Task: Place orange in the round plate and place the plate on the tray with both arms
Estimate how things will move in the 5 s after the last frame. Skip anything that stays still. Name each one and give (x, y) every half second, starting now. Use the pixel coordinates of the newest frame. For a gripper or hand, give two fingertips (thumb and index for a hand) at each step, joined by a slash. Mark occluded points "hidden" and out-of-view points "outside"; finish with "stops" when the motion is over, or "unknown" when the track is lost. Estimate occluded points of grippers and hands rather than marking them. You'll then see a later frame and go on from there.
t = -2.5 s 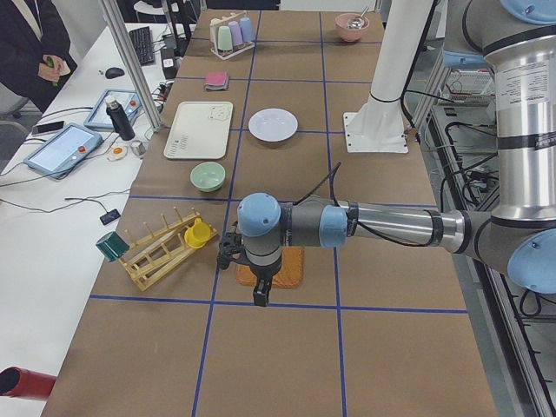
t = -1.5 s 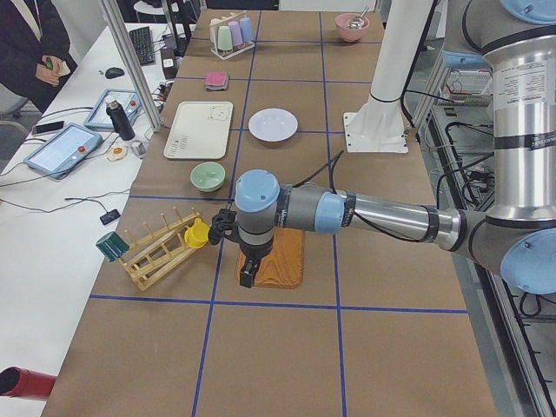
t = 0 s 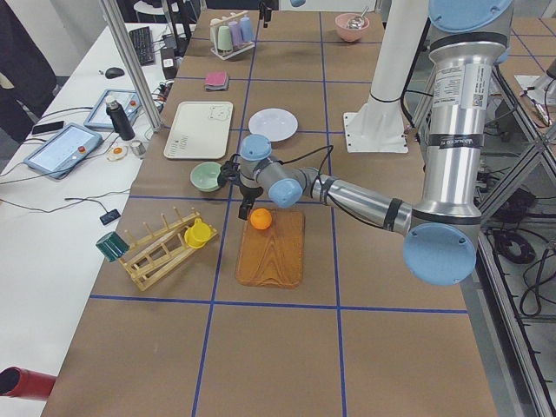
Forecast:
orange: (261, 219) (261, 219) (262, 220) (261, 209) (259, 187) (257, 165) (273, 122) (280, 114) (282, 116) (282, 120) (282, 124)
robot's left gripper: (245, 218)/(254, 198) (252, 221)/(260, 202) (254, 227)/(263, 208) (257, 229)/(265, 211) (257, 220)/(265, 205) (255, 173)/(260, 159) (272, 131)/(275, 119) (280, 121)/(282, 110) (276, 124)/(279, 113) (260, 132)/(261, 121) (243, 143)/(245, 129)
robot's right gripper: (266, 29)/(262, 21) (266, 29)/(262, 21) (266, 29)/(262, 21) (266, 29)/(262, 21) (266, 29)/(262, 21) (267, 29)/(263, 21) (269, 29)/(266, 21) (272, 29)/(268, 21) (273, 29)/(269, 21) (273, 29)/(270, 21) (278, 28)/(274, 20)

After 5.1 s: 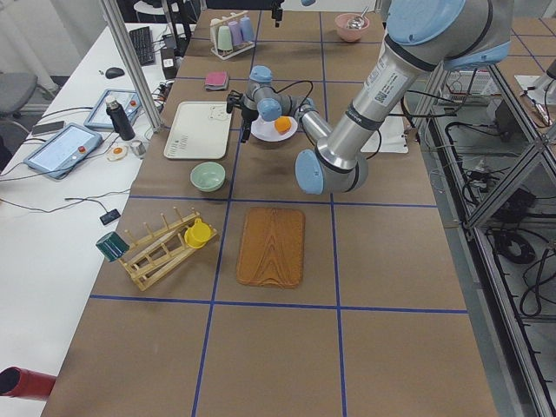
human hand on the left: outside outside outside outside outside outside (14, 88)/(20, 97) (13, 75)/(19, 85) (11, 62)/(18, 73) (22, 59)/(29, 69) (38, 58)/(46, 68)
robot's left gripper: (243, 143)/(244, 129) (240, 152)/(245, 138) (242, 151)/(249, 136) (230, 166)/(241, 150) (226, 228)/(238, 206) (224, 260)/(235, 234) (226, 261)/(236, 234) (230, 267)/(239, 239) (235, 272)/(243, 244) (238, 275)/(246, 247) (239, 276)/(246, 247)
robot's right gripper: (278, 28)/(274, 20) (274, 26)/(271, 17) (277, 20)/(275, 11) (279, 19)/(278, 11) (267, 12)/(271, 9) (263, 26)/(271, 28) (266, 58)/(276, 64) (280, 85)/(288, 90) (283, 97)/(291, 101) (283, 108)/(290, 110) (284, 111)/(289, 113)

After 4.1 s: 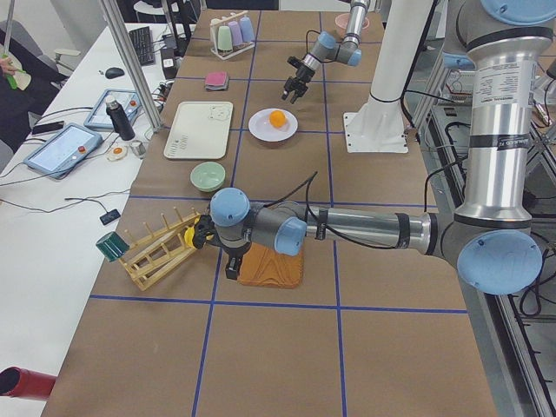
orange: (277, 118) (277, 118) (277, 118) (278, 118) (279, 117) (274, 118) (267, 121) (259, 121) (252, 115) (244, 110) (219, 114)
white round plate: (273, 124) (273, 124) (273, 124) (273, 124) (273, 123) (271, 123) (268, 123) (264, 120) (256, 113) (249, 106) (224, 110)
human hand on the left: (10, 59)/(17, 70) (26, 58)/(34, 68) (42, 58)/(50, 67) (42, 53)/(47, 63) (28, 45)/(27, 57) (24, 44)/(22, 56) (27, 47)/(26, 59) (30, 53)/(30, 65) (30, 64)/(33, 75) (30, 75)/(35, 84) (46, 80)/(51, 89)
human hand on the right: outside outside (55, 24)/(55, 38) outside outside outside outside outside outside (49, 49)/(45, 59) (65, 52)/(65, 60)
robot's right gripper: (284, 100)/(291, 103) (283, 109)/(290, 112) (284, 112)/(289, 114) (284, 113)/(288, 114) (285, 115)/(288, 116) (283, 115)/(285, 115) (281, 110)/(281, 111) (277, 107)/(277, 108) (271, 99)/(272, 100) (262, 90)/(262, 91) (235, 91)/(235, 91)

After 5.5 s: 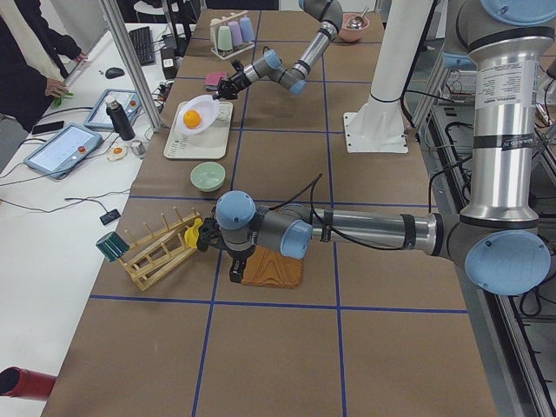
human hand on the left: (63, 84)/(69, 94) (14, 100)/(18, 110) (18, 103)/(22, 111) (28, 103)/(32, 111) (39, 100)/(43, 108) (50, 97)/(55, 106) (60, 94)/(65, 103) (63, 89)/(68, 97) (60, 75)/(66, 83) (51, 59)/(58, 68) (25, 36)/(33, 47)
robot's left gripper: (239, 276)/(247, 248) (239, 276)/(247, 248) (239, 276)/(247, 248) (239, 277)/(247, 249) (243, 283)/(249, 254) (241, 292)/(250, 261) stops
robot's right gripper: (214, 99)/(215, 99) (208, 99)/(211, 102) (219, 89)/(231, 93) (224, 62)/(232, 57) (232, 28)/(235, 19) (247, 12)/(247, 3) (268, 13)/(266, 5) (279, 9)/(278, 1) (284, 8)/outside stops

